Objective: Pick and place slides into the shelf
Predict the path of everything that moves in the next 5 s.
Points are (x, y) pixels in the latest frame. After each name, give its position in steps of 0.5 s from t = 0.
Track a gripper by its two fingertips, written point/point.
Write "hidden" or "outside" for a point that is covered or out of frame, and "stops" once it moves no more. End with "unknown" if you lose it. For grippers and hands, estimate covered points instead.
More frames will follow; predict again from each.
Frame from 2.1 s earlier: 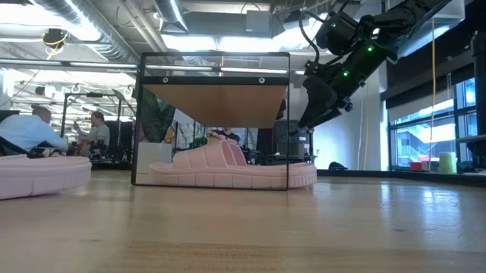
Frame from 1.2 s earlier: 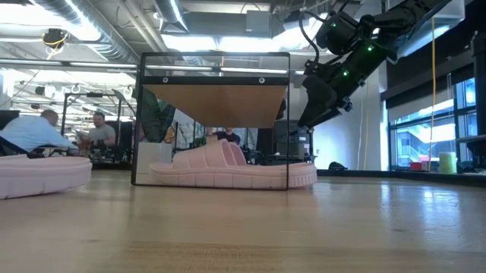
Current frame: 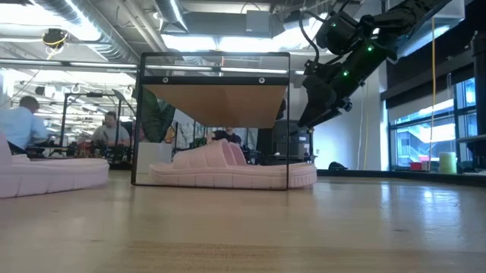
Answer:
pink slide sandal: (44, 174) (44, 170) (44, 170) (45, 166) (45, 165) (43, 141) (146, 72) (251, 9) (300, 8) (297, 9) (296, 10)
robot's right gripper: (300, 126)/(308, 127) (300, 126)/(308, 127) (300, 126)/(308, 127) (300, 126)/(308, 127) (300, 126)/(308, 127) (296, 122)/(304, 129) (297, 101)/(302, 119) (310, 62)/(310, 90) (310, 11)/(304, 42) outside/(306, 20) outside/(303, 22)

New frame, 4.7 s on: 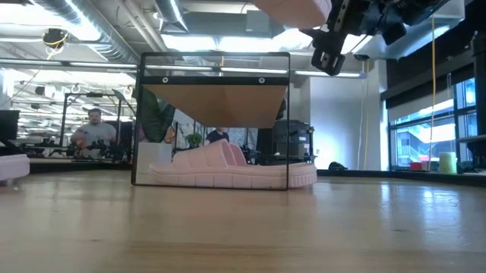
pink slide sandal: (295, 11) (297, 9) (299, 8) (300, 6) (304, 4) (296, 11) (275, 36) (293, 72) (310, 86) (328, 96) (319, 89)
robot's left gripper: outside outside outside outside outside outside outside (107, 21)/(104, 7) (112, 34)/(94, 11) outside outside
robot's right gripper: outside/(302, 24) outside/(304, 20) (309, 3)/(307, 8) (305, 3)/(304, 6) outside (310, 25)/(310, 27) (326, 50)/(326, 51) (339, 70)/(339, 71) (356, 84)/(356, 85) (374, 101)/(375, 101) (362, 89)/(363, 89)

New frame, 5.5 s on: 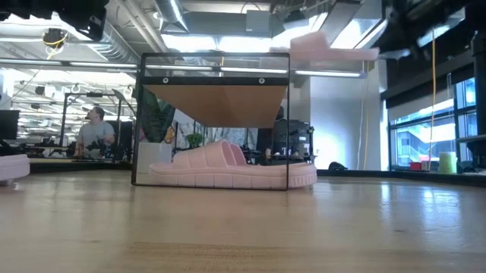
pink slide sandal: (322, 50) (366, 91) (334, 143) (315, 151) (298, 156) (273, 161) (244, 162) (240, 162) (237, 162) (235, 162) (232, 163)
robot's left gripper: outside outside (104, 3)/outside (103, 8)/outside (103, 10)/outside stops
robot's right gripper: (369, 53)/(369, 53) (416, 77)/(417, 77) (385, 128)/(386, 129) (370, 144)/(370, 144) (347, 151)/(347, 151) (323, 161)/(323, 161) (294, 169)/(295, 169) (288, 170)/(288, 170) (286, 165)/(287, 165) (282, 164)/(282, 165) (279, 162)/(283, 165)

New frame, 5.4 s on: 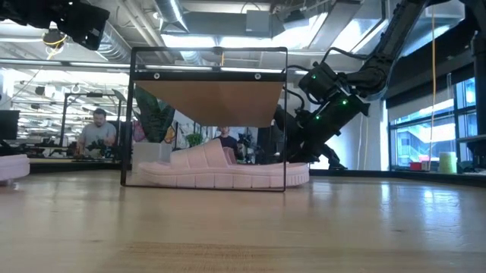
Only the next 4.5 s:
robot's left gripper: (102, 13)/outside (102, 13)/outside (102, 12)/outside (102, 12)/outside (102, 12)/outside (102, 13)/outside (102, 13)/outside (125, 43)/(117, 30) (136, 67)/(137, 59) (142, 83)/(150, 80)
robot's right gripper: (278, 162)/(285, 167) (278, 156)/(284, 160) (294, 162)/(297, 164) (293, 162)/(298, 163) (290, 168)/(295, 169) (285, 165)/(290, 166) (288, 147)/(293, 149) (305, 91)/(310, 95) (293, 86)/(297, 90) (291, 98)/(294, 102)

